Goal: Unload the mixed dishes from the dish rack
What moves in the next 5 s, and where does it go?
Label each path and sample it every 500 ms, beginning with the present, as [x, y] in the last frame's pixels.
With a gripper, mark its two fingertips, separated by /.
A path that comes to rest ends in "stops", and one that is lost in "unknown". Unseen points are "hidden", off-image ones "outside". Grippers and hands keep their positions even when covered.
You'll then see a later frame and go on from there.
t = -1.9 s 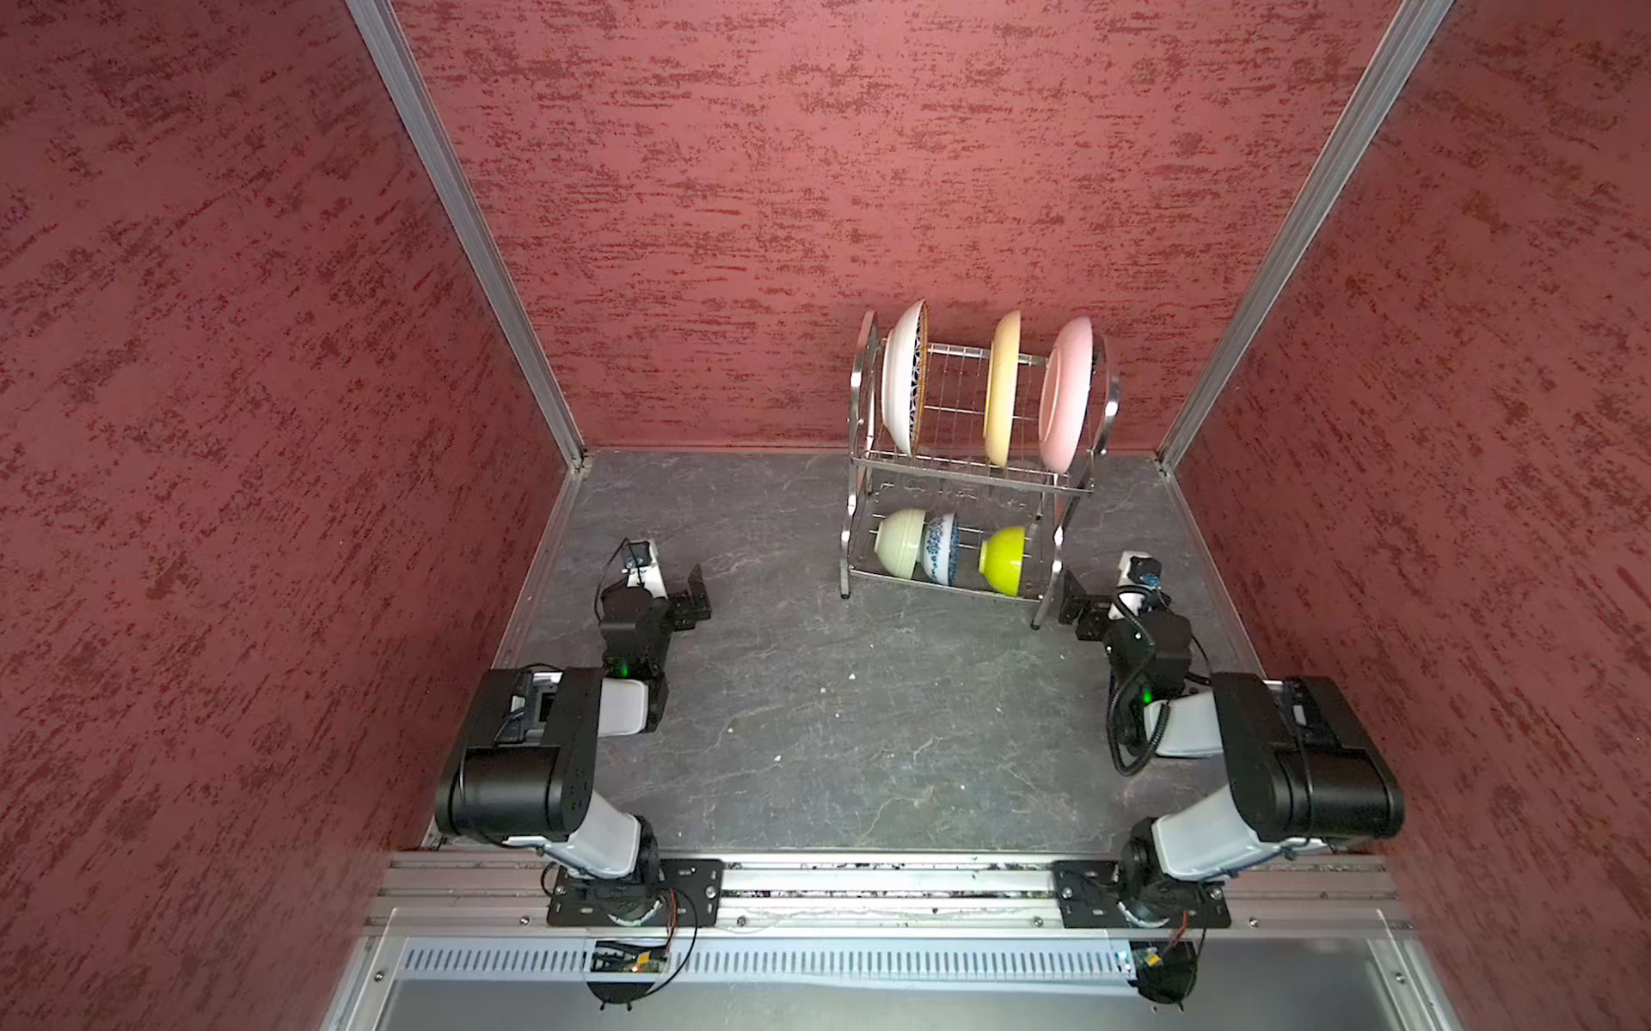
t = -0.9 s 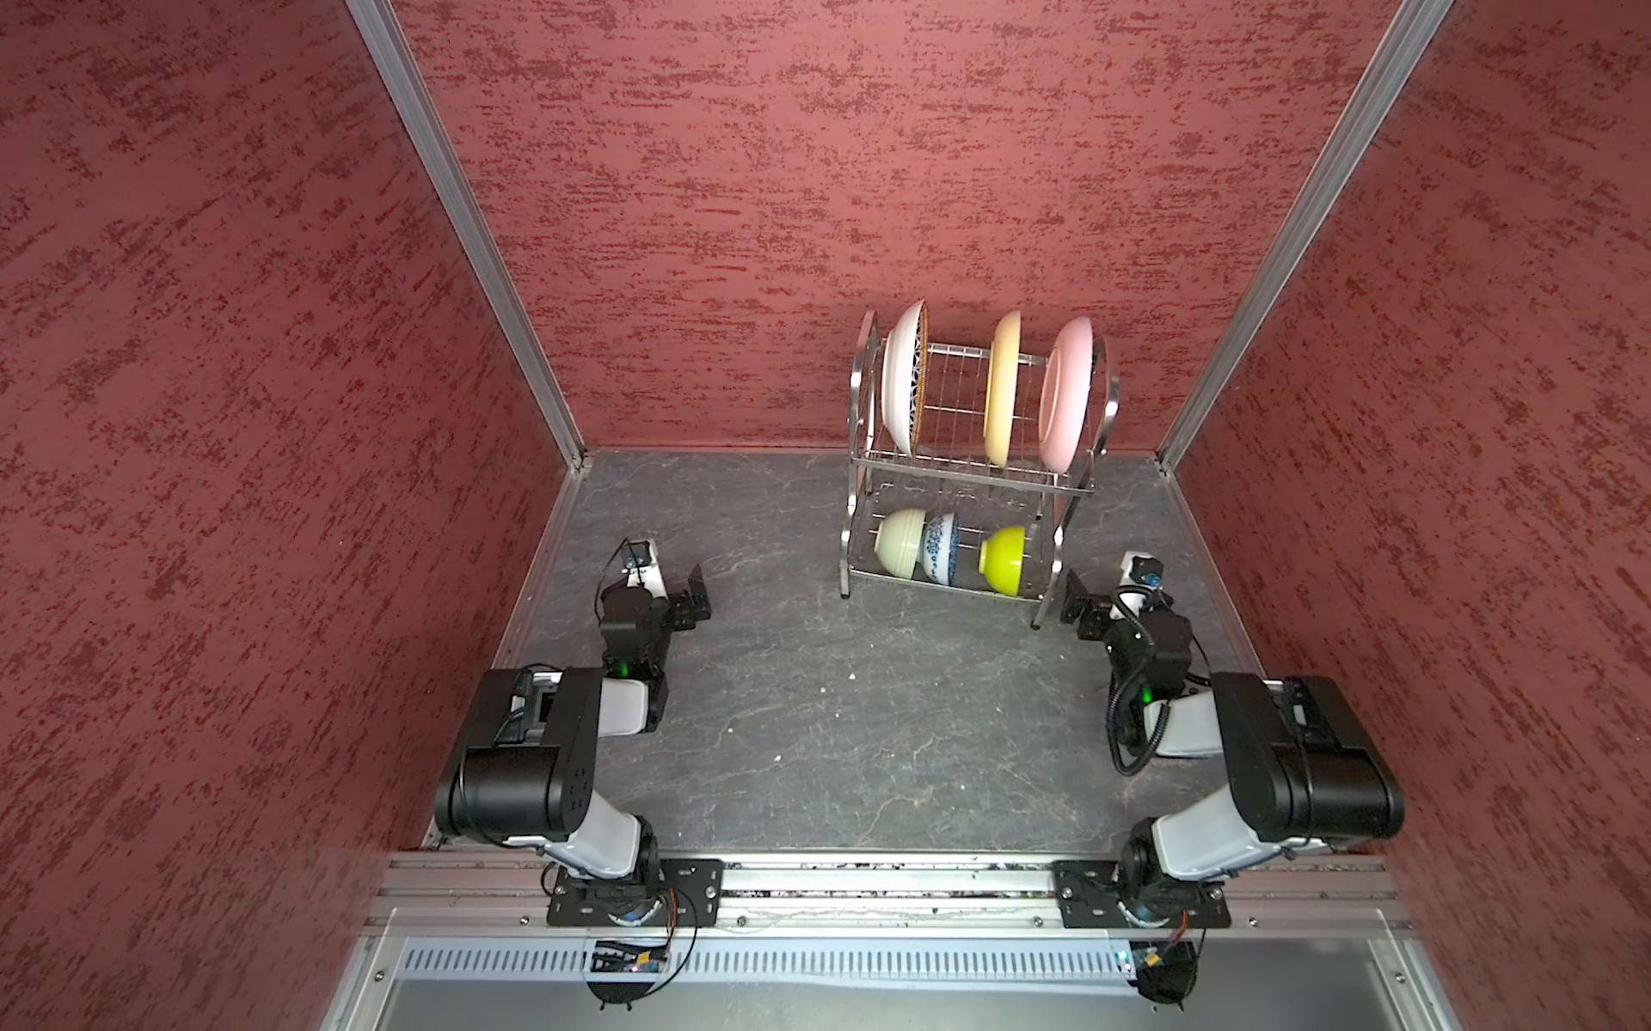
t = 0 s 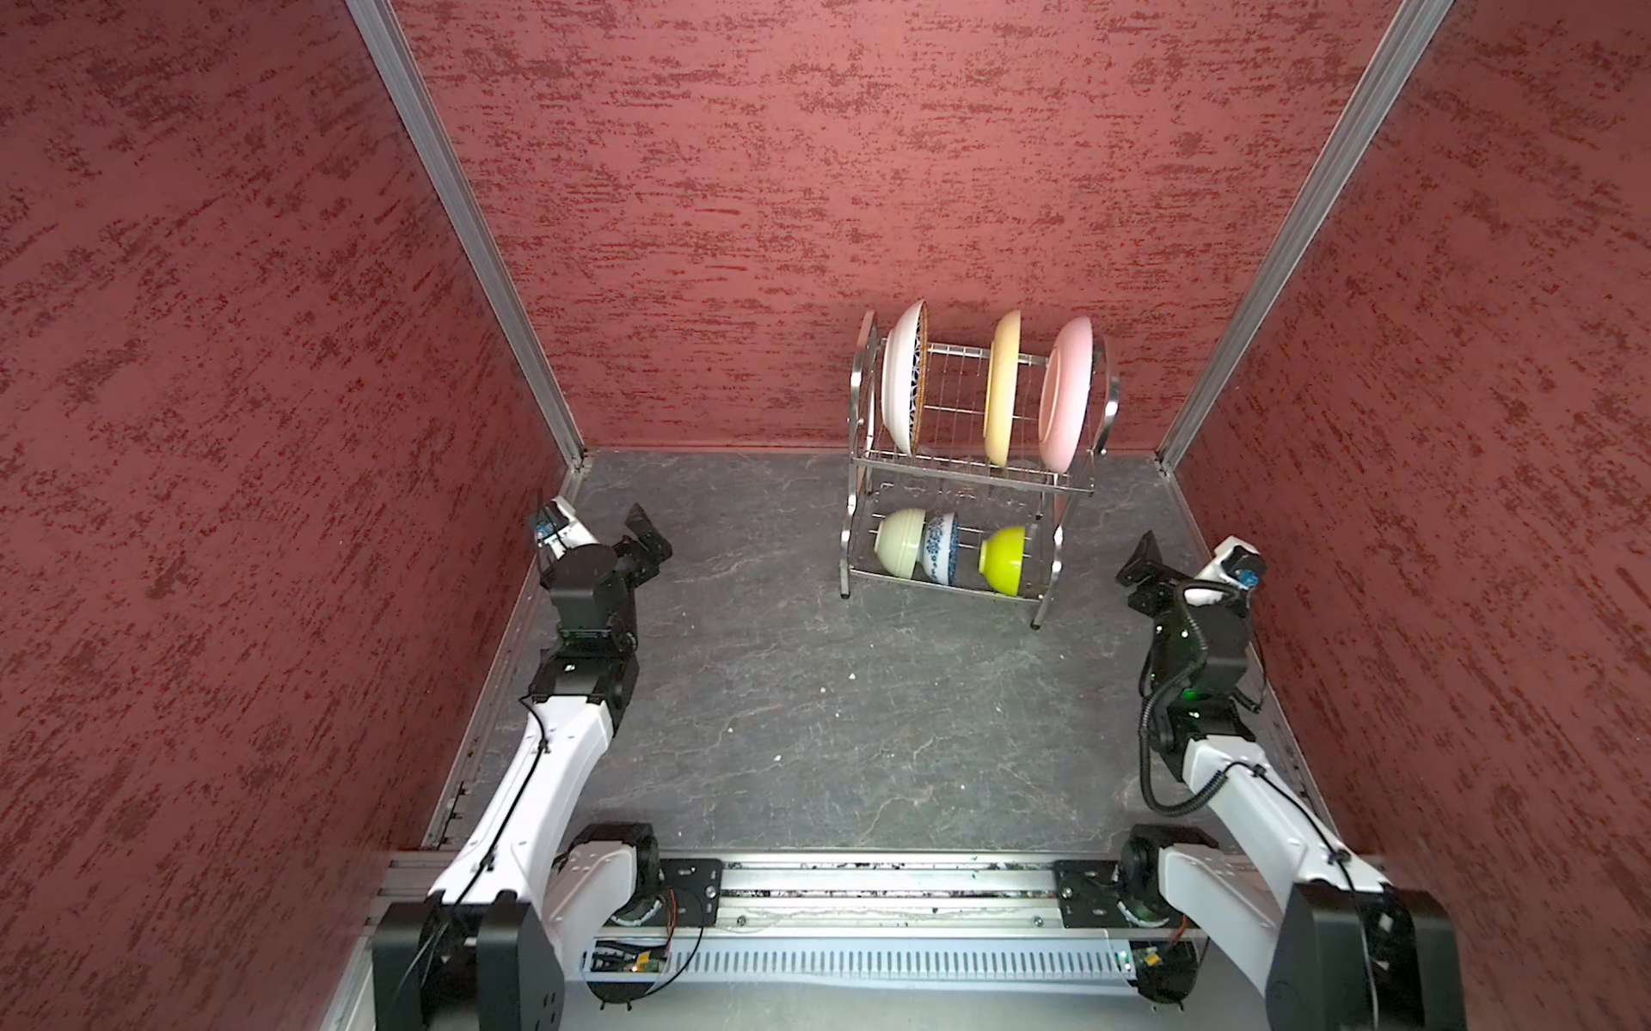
robot's left gripper: [577, 544]/[637, 508] [632, 437]/[687, 412] [804, 385]/[843, 384] [842, 382]/[880, 386] [844, 379]/[887, 388] [828, 375]/[872, 383] [834, 374]/[875, 382] [846, 366]/[872, 372] [854, 368]/[863, 370] [851, 368]/[860, 370] [840, 372]/[848, 373]
robot's right gripper: [1147, 534]/[1210, 564] [1186, 468]/[1223, 484] [1130, 424]/[1157, 430] [1104, 409]/[1134, 414] [1093, 398]/[1129, 406] [1102, 391]/[1130, 397] [1106, 392]/[1124, 396] [1100, 391]/[1109, 392] [1096, 390]/[1105, 392] [1091, 388]/[1100, 390] [1076, 383]/[1086, 385]

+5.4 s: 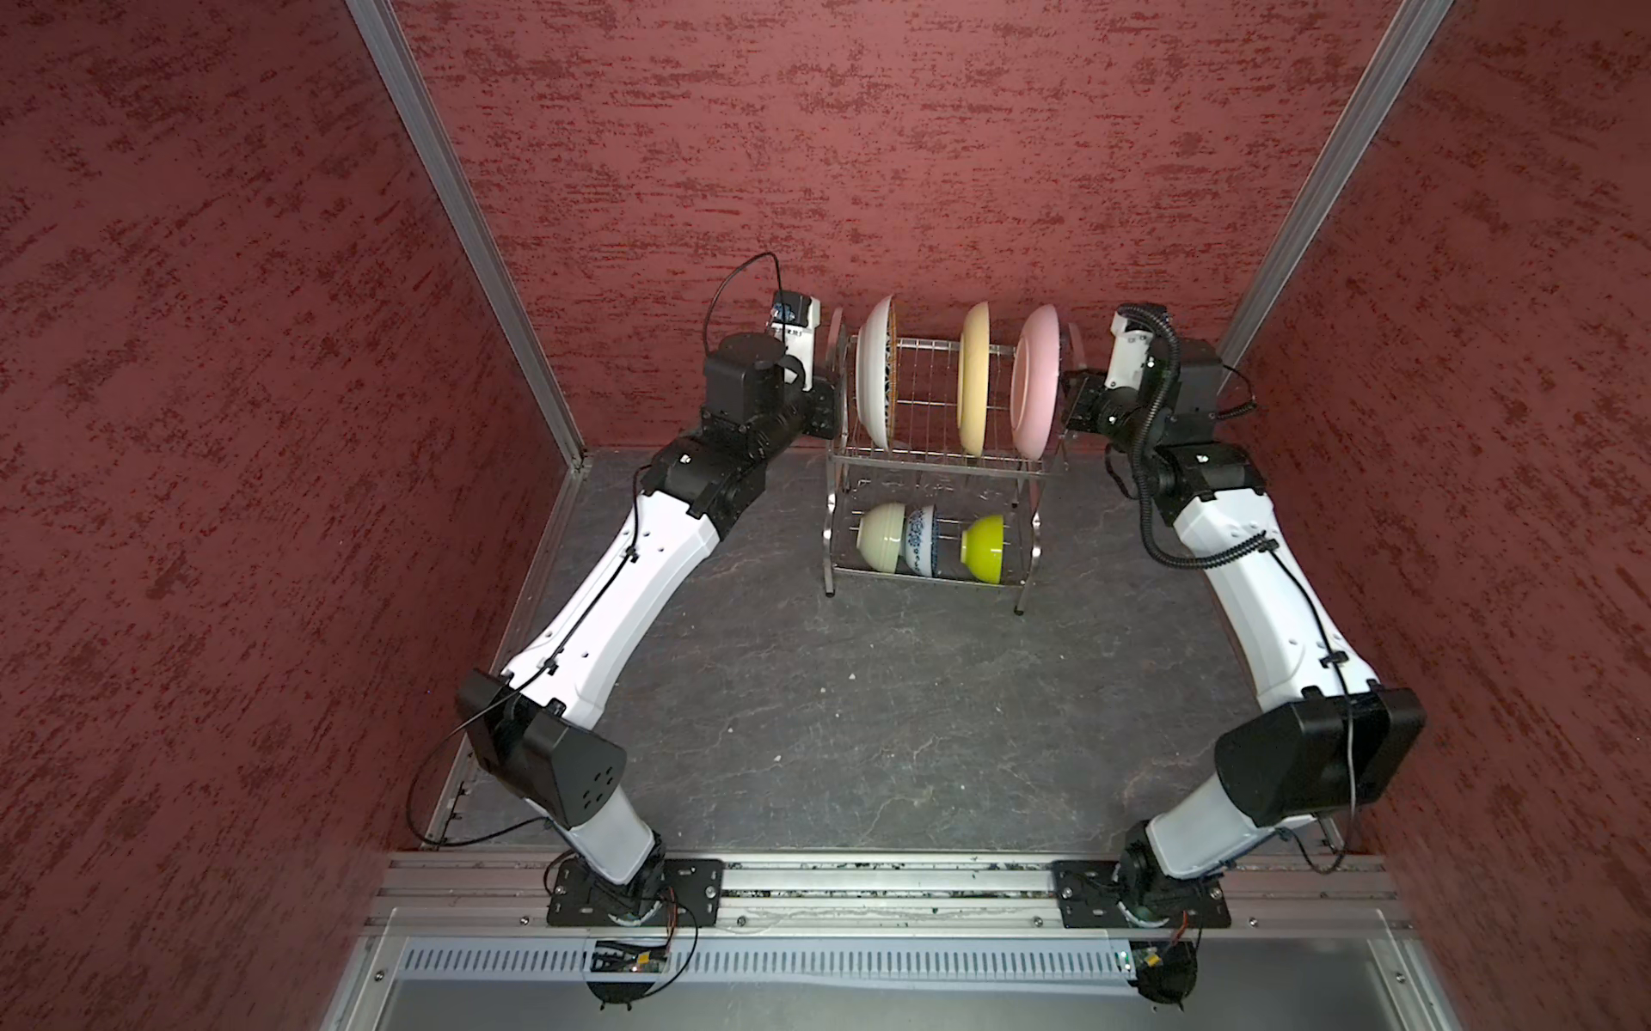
metal dish rack: [947, 459] [945, 457] [944, 456] [944, 456] [929, 458] [905, 459] [887, 464] stops
pink plate: [1035, 381] [1033, 381] [1032, 381] [1032, 381] [1015, 380] [991, 379] [970, 379] stops
yellow plate: [973, 379] [971, 379] [970, 379] [970, 379] [955, 379] [931, 379] [911, 381] stops
white patterned plate: [877, 371] [874, 371] [872, 371] [872, 371] [856, 374] [831, 379] [813, 381] stops
pale green bowl: [880, 536] [878, 536] [877, 536] [877, 536] [865, 538] [846, 544] [833, 546] stops
blue and white bowl: [918, 539] [917, 539] [916, 539] [916, 539] [903, 540] [885, 544] [869, 546] stops
lime green bowl: [983, 549] [981, 547] [980, 546] [980, 546] [968, 545] [949, 544] [934, 544] stops
robot's left gripper: [829, 367]/[831, 367] [807, 357]/[838, 361] [818, 367]/[843, 370] [830, 365]/[840, 366] [818, 370]/[828, 371] [788, 380]/[798, 380] [768, 383]/[778, 383] [748, 382]/[776, 381] [730, 403]/[777, 400] [715, 451]/[768, 443] [708, 453]/[764, 444]
robot's right gripper: [1061, 378]/[1070, 379] [1057, 376]/[1066, 377] [1058, 376]/[1067, 378] [1057, 376]/[1066, 378] [1045, 375]/[1053, 376] [1014, 372]/[1023, 373] [996, 373]/[1004, 373] [991, 408]/[1015, 412] [1005, 415]/[1033, 418] [1002, 414]/[1023, 413] [990, 419]/[1009, 418]

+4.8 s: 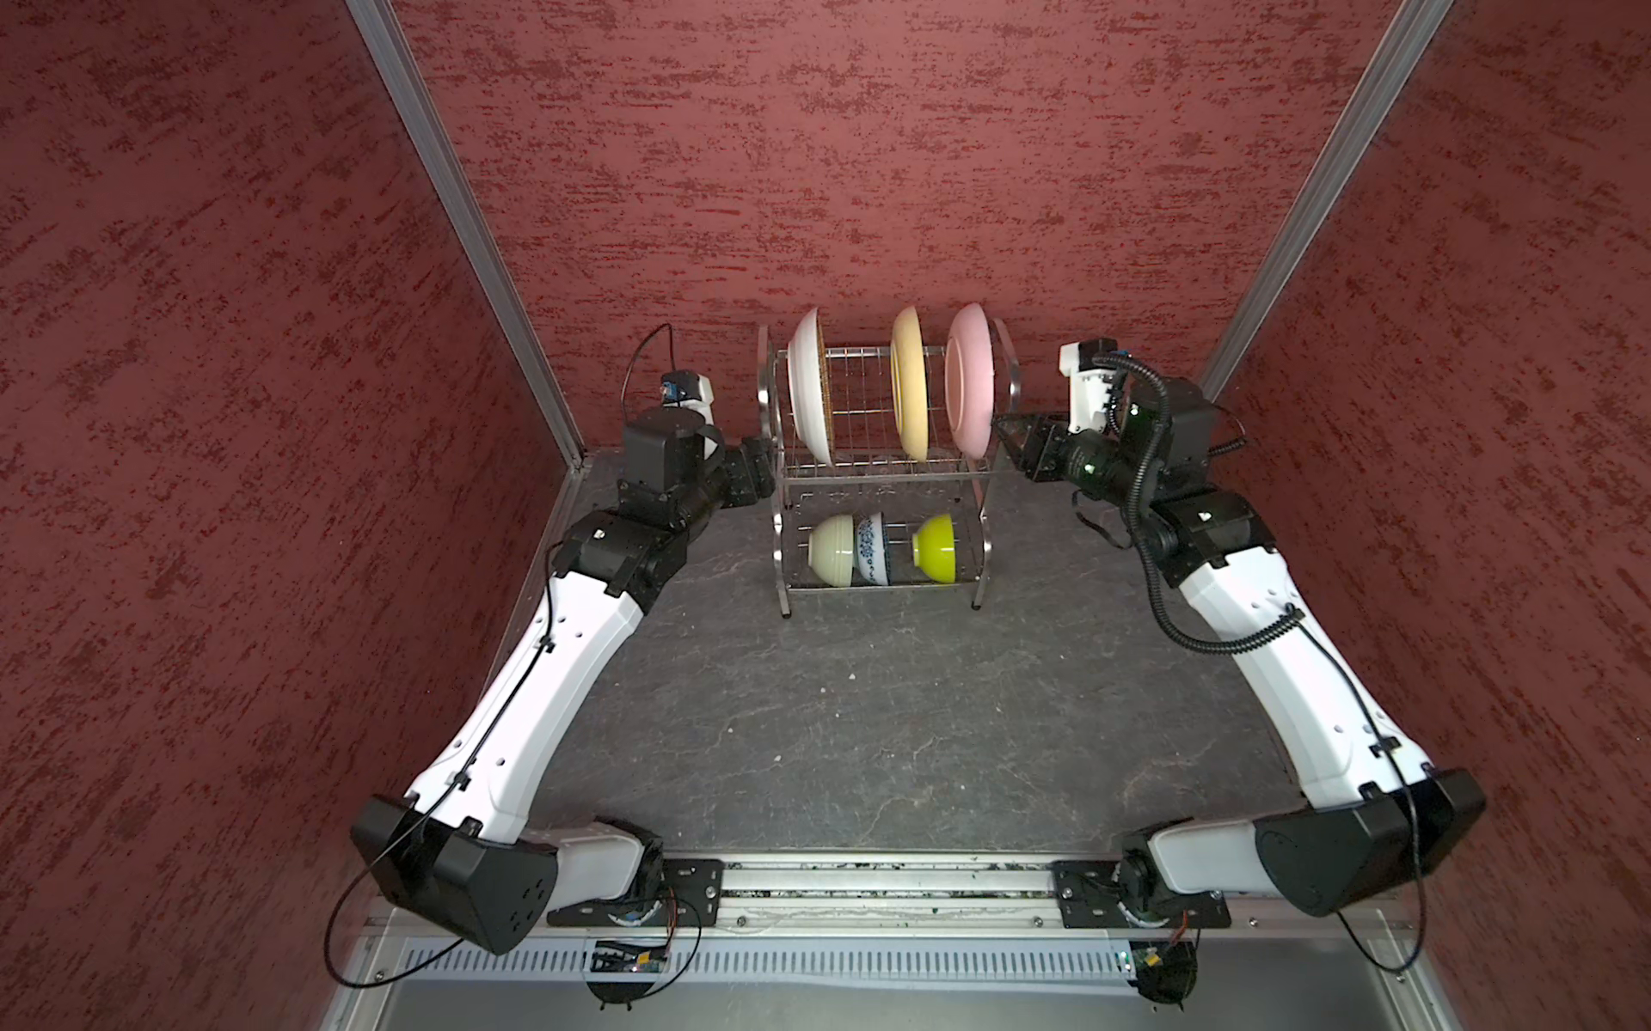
pink plate: [970, 381] [970, 381] [971, 380] [973, 379] [972, 378] [970, 377] [978, 367] [1020, 362] [1056, 430] [1056, 537] [1021, 614]
robot's left gripper: [712, 452]/[768, 444] [713, 462]/[768, 452] [733, 457]/[783, 446] [741, 453]/[776, 445] [753, 442]/[775, 437] [752, 442]/[775, 437] [751, 442]/[775, 437] [732, 434]/[770, 425] [710, 452]/[755, 443] [725, 513]/[769, 506] [729, 576]/[776, 571]
robot's right gripper: [991, 421]/[1010, 420] [989, 409]/[1009, 409] [978, 400]/[997, 400] [973, 387]/[983, 387] [964, 382]/[968, 381] [964, 381]/[968, 381] [971, 370]/[975, 369] [1014, 368]/[1017, 366] [1064, 458]/[1066, 456] [1054, 550]/[1057, 549] [1019, 616]/[1021, 615]

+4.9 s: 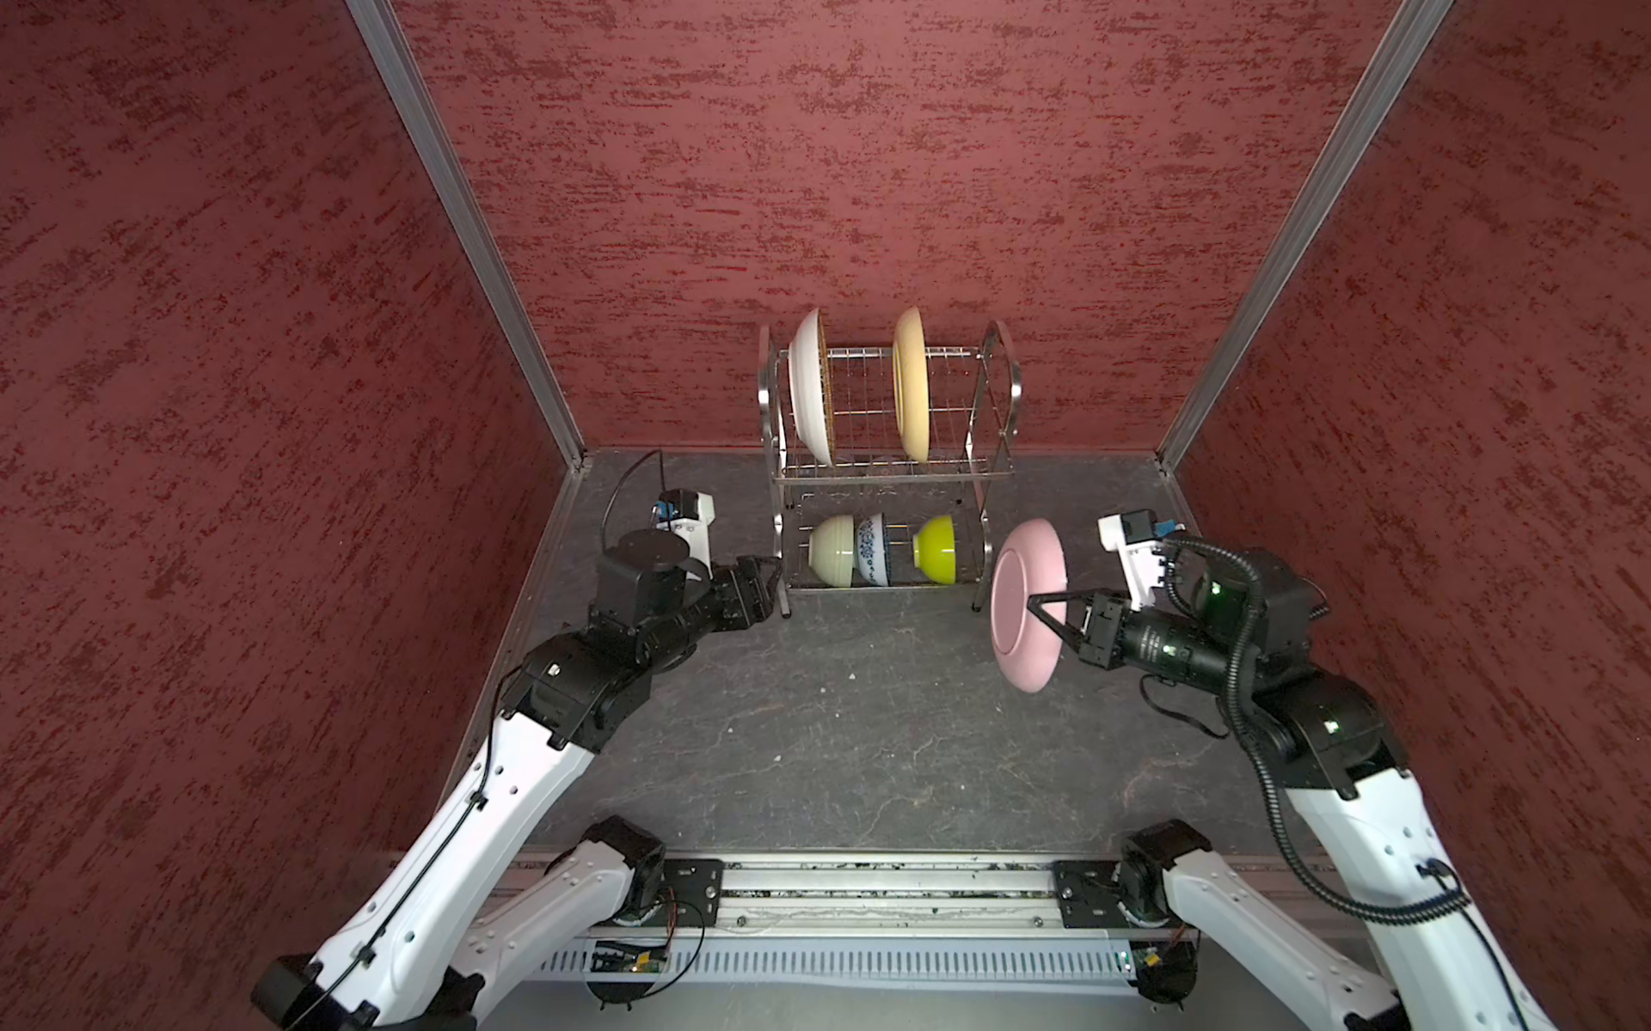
pink plate: [1029, 606] [974, 662] [936, 694] [880, 699] [869, 699] [884, 705] [879, 706] stops
robot's left gripper: [734, 569]/[780, 564] [726, 581]/[773, 575] [737, 606]/[787, 599] [767, 625]/[813, 617] [801, 655]/[834, 653] [833, 666]/[839, 666] [846, 675]/[851, 675] [818, 673]/[824, 673] [792, 689]/[797, 687] [798, 688]/[803, 687] [802, 691]/[819, 686]
robot's right gripper: [1025, 605]/[1028, 605] [948, 663]/[952, 662] [900, 697]/[905, 694] [858, 770]/[861, 765] [844, 766]/[847, 761] [850, 767]/[852, 762] [859, 769]/[895, 718] [933, 697]/[971, 674] [951, 690]/[987, 690] stops

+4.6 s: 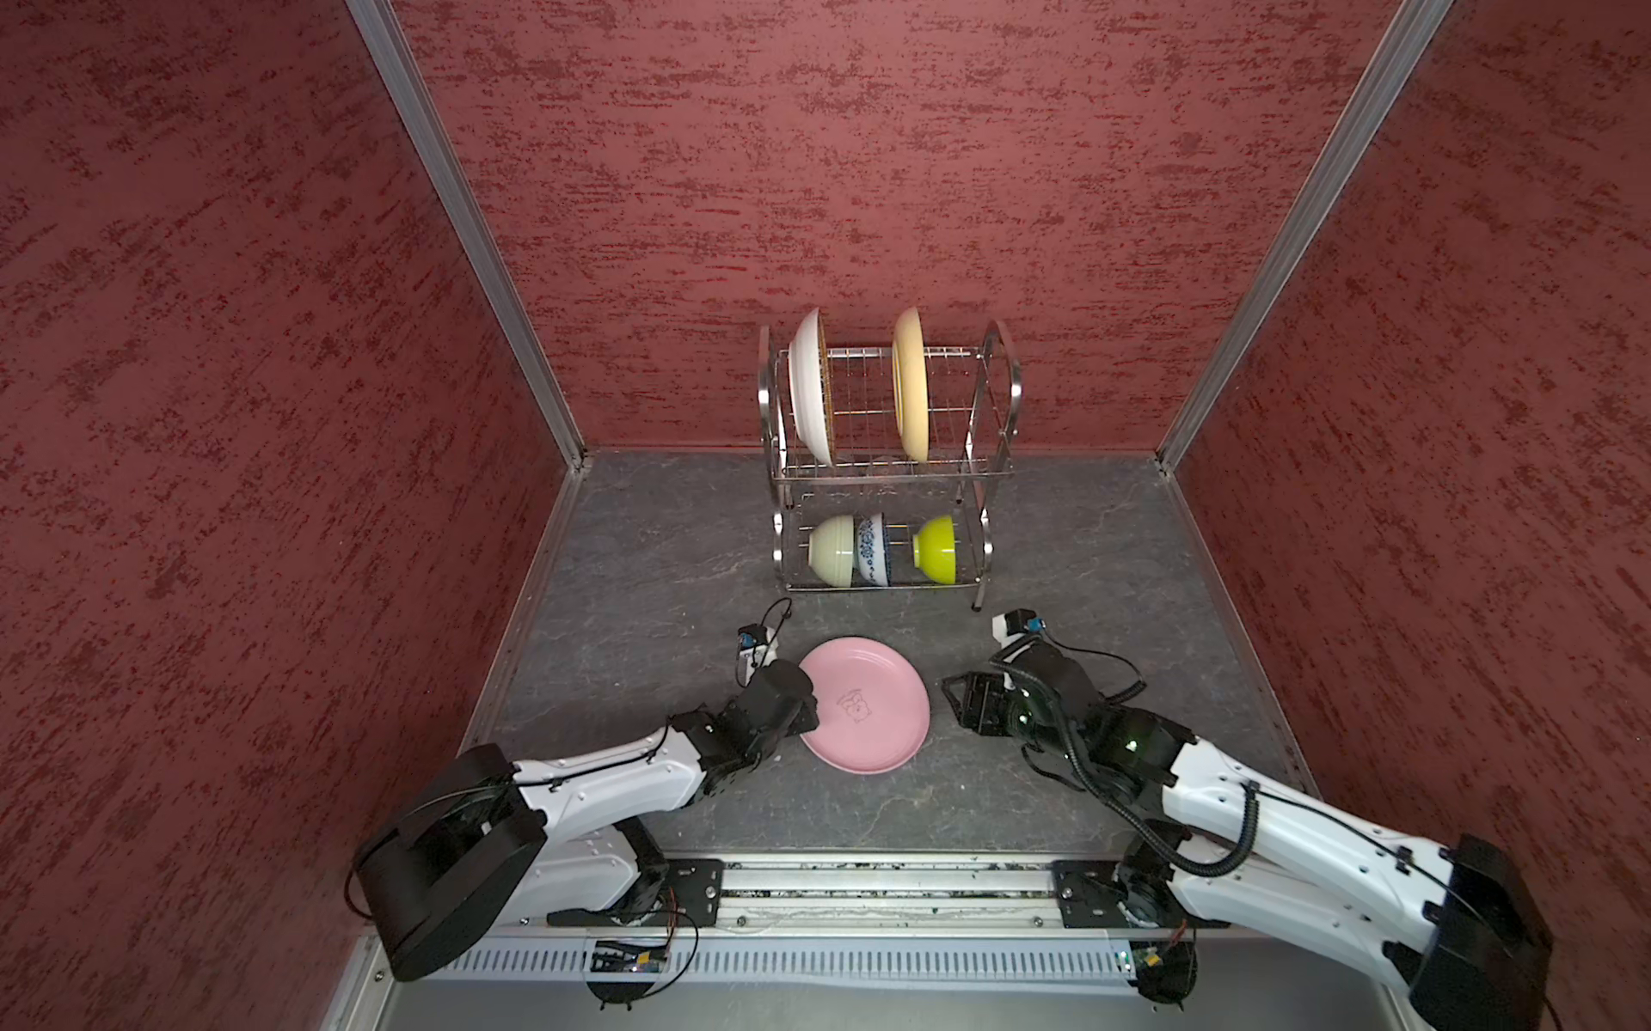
robot's left gripper: [800, 689]/[805, 688] [804, 693]/[820, 688] [800, 680]/[835, 670] [746, 633]/[794, 617] [716, 571]/[773, 555] [715, 459]/[777, 442] [705, 439]/[759, 420] [722, 430]/[773, 413] [741, 416]/[782, 404] [756, 411]/[782, 404] [755, 412]/[780, 406]
robot's right gripper: [942, 687]/[976, 689] [947, 684]/[983, 688] [953, 684]/[990, 687] [958, 628]/[994, 628] [957, 521]/[997, 517] [920, 412]/[967, 410] [922, 393]/[965, 394] [908, 395]/[937, 395] [910, 392]/[921, 392] [906, 385]/[911, 385] [903, 378]/[908, 378]

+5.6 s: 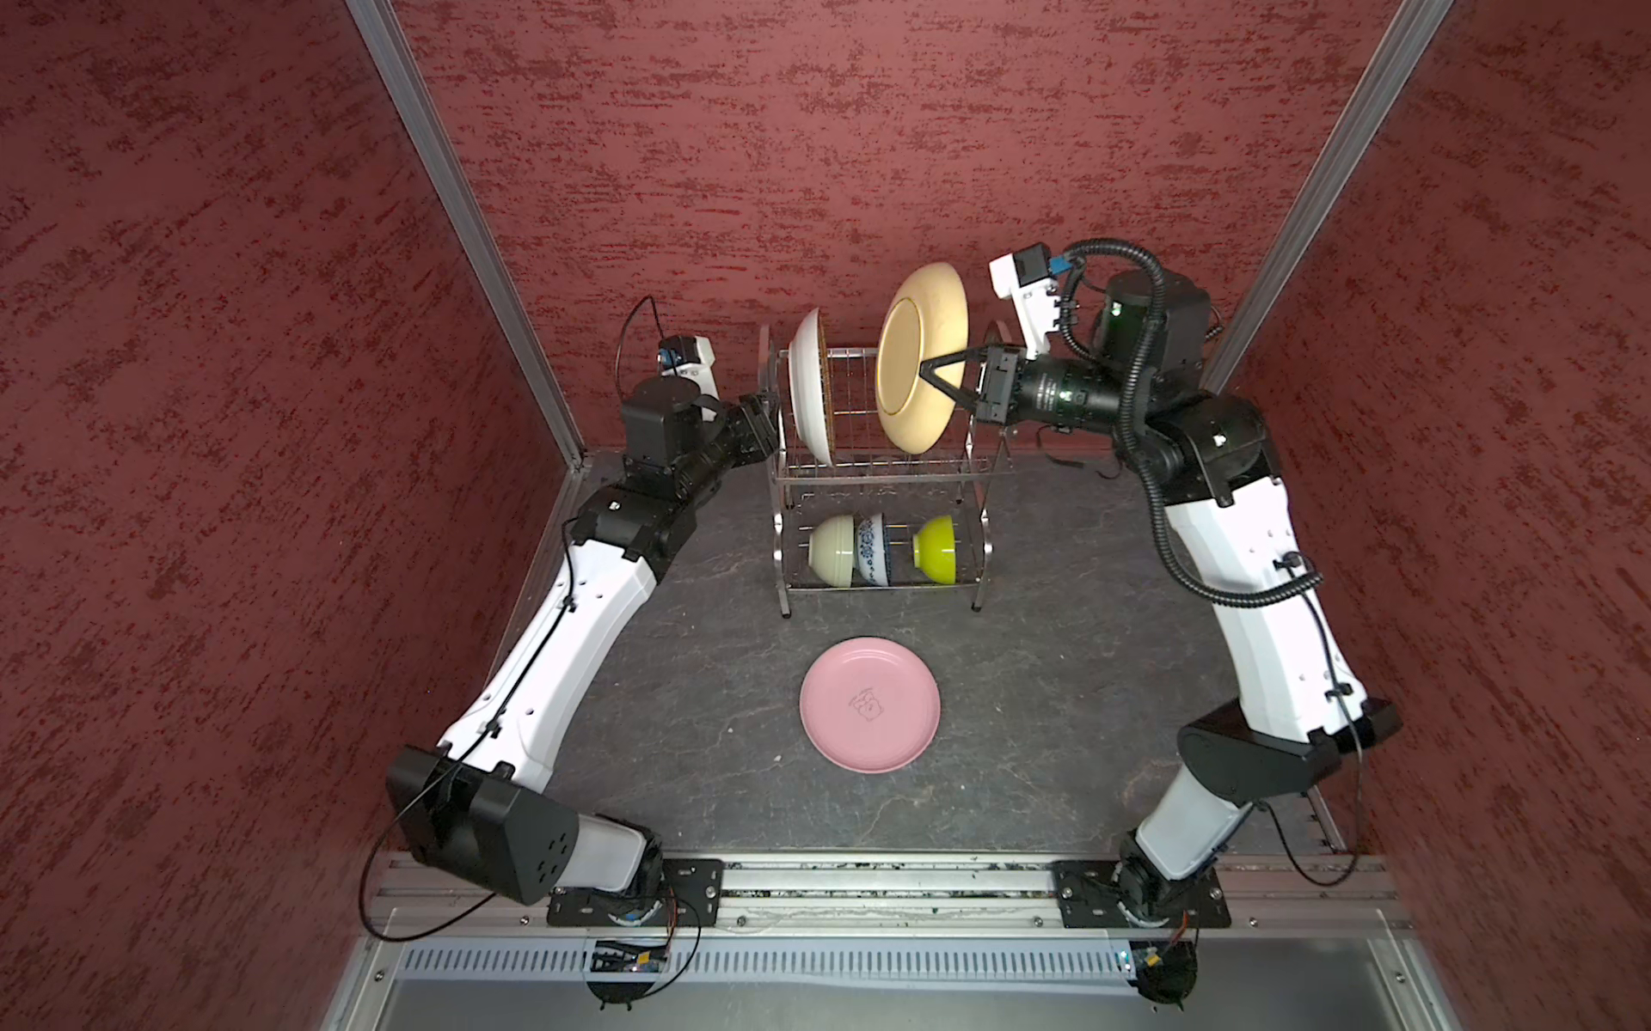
yellow plate: [921, 358] [930, 453] [912, 538] [874, 601] [865, 615] [878, 619] [917, 643] [893, 661] [872, 679] [865, 696] [867, 699]
robot's left gripper: [739, 407]/[776, 398] [693, 400]/[750, 382] [714, 439]/[773, 424] [764, 509]/[821, 501] [774, 574]/[822, 568] [814, 589]/[833, 588] [856, 621]/[862, 621] [835, 642]/[840, 642] [805, 656]/[810, 656] [799, 680]/[804, 679] [800, 678]/[805, 677]
robot's right gripper: [923, 369]/[926, 369] [953, 483]/[955, 481] [902, 575]/[906, 572] [867, 651]/[871, 646] [849, 678]/[852, 672] [859, 684]/[862, 678] [870, 706]/[891, 661] [889, 703]/[930, 648] [890, 728]/[927, 684] [926, 707]/[965, 678] [923, 704]/[962, 681]

